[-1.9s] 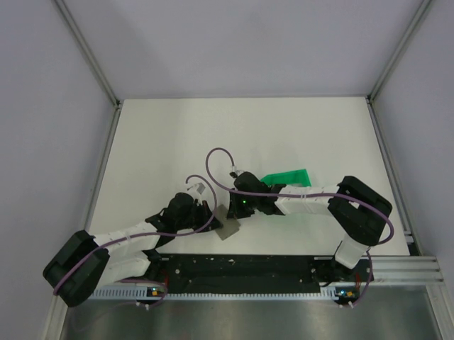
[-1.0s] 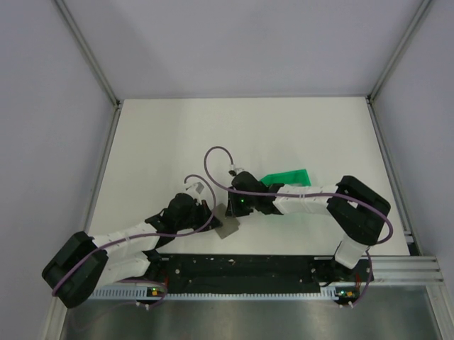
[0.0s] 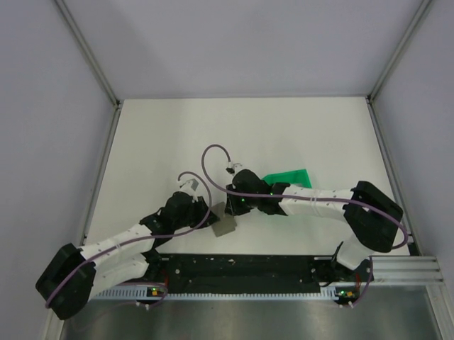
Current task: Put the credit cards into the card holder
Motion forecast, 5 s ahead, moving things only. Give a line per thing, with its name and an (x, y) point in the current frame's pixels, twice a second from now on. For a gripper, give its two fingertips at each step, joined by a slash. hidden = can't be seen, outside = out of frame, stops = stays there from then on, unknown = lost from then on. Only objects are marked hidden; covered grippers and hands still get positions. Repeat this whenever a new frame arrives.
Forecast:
robot's right gripper: (225, 211)/(228, 211) (229, 212)/(231, 211) (231, 210)/(233, 209) (230, 212)/(232, 211) (230, 214)/(231, 213) (229, 215)/(230, 214) (229, 214)/(229, 214) (227, 213)/(228, 213) (230, 210)/(231, 210) (236, 215)/(238, 215) (235, 216)/(237, 215)

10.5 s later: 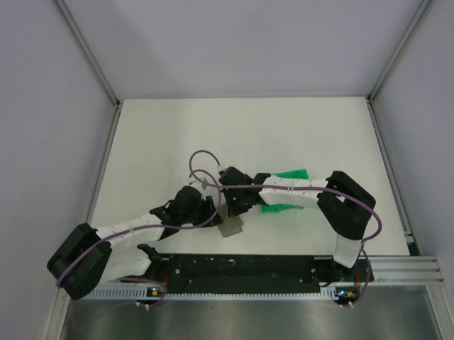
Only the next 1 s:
grey card holder: (230, 220) (231, 220) (240, 216)
robot's left gripper: (216, 221)/(222, 220) (216, 221)/(222, 220) (203, 211)/(222, 208)
robot's right gripper: (232, 217)/(232, 217) (231, 218)/(232, 217) (235, 209)/(249, 204)

